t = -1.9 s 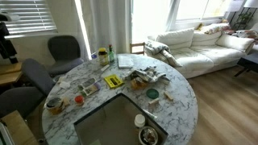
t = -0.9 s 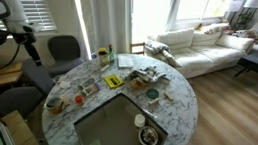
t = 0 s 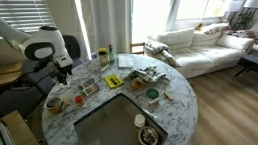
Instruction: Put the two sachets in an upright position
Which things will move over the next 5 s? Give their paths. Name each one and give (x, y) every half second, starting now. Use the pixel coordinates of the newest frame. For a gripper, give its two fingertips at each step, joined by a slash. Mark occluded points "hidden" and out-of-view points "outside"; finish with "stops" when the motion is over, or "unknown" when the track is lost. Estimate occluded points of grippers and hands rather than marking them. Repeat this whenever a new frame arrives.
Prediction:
gripper: (66, 84)/(70, 75) (68, 86)/(73, 77) (76, 90)/(82, 81) (82, 89)/(86, 82) (84, 90)/(89, 82) (82, 91)/(88, 82) (79, 93)/(86, 84) (78, 90)/(84, 84) (78, 90)/(84, 83) (79, 90)/(82, 86) (81, 90)/(84, 86)

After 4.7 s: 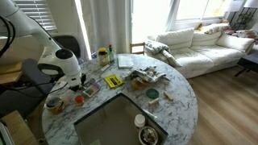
purple and green sachet: (88, 83) (90, 83) (92, 83) (92, 82) (92, 82) (88, 79) (88, 78) (89, 77) (90, 76) stops
gripper: (80, 90)/(83, 86) (83, 89)/(84, 87) (84, 89)/(84, 88) (85, 87)/(86, 86) (83, 85)/(84, 84) (79, 78)/(79, 77) (79, 76)/(80, 75) (81, 74)/(81, 73) (82, 72)/(82, 71) stops

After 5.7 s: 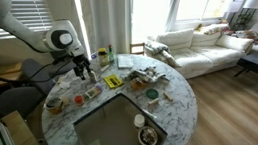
small jar with red lid: (79, 101) (79, 101) (79, 101) (79, 101) (79, 101) (79, 101) (80, 101) (89, 99) (98, 101) (100, 104) (101, 105)
gripper: (85, 79)/(89, 72) (82, 78)/(87, 71) (83, 79)/(88, 73) (88, 88)/(88, 82) (86, 96)/(81, 89) (84, 101)/(79, 95) (82, 105)/(78, 100) (91, 101)/(89, 97) (97, 97)/(97, 92) (93, 100)/(96, 91) (80, 101)/(87, 92)

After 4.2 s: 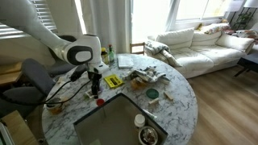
gripper: (97, 98)/(98, 91) (87, 101)/(92, 92) (81, 101)/(88, 91) (84, 100)/(90, 89) (87, 100)/(90, 95) (86, 101)/(91, 93) (86, 102)/(93, 91) (87, 98)/(92, 90) (88, 96)/(91, 93) (90, 96)/(92, 93) (92, 99)/(94, 96)

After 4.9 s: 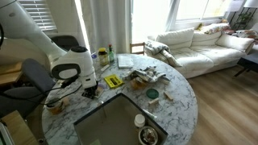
purple and green sachet: (96, 91) (93, 90) (91, 89) (89, 88) (89, 90) (88, 93) (89, 94) stops
gripper: (92, 98)/(94, 96) (93, 98)/(95, 96) (90, 94)/(92, 92) (87, 90)/(88, 88) (86, 88)/(87, 87) (86, 89)/(87, 89) (88, 87)/(88, 88) stops

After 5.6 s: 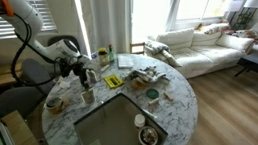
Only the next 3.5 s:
gripper: (88, 87)/(88, 89) (87, 87)/(87, 90) (86, 84)/(85, 90) (83, 85)/(83, 89) (82, 71)/(83, 74) (82, 68)/(82, 67) (78, 65)/(78, 61) (76, 59)/(76, 54)

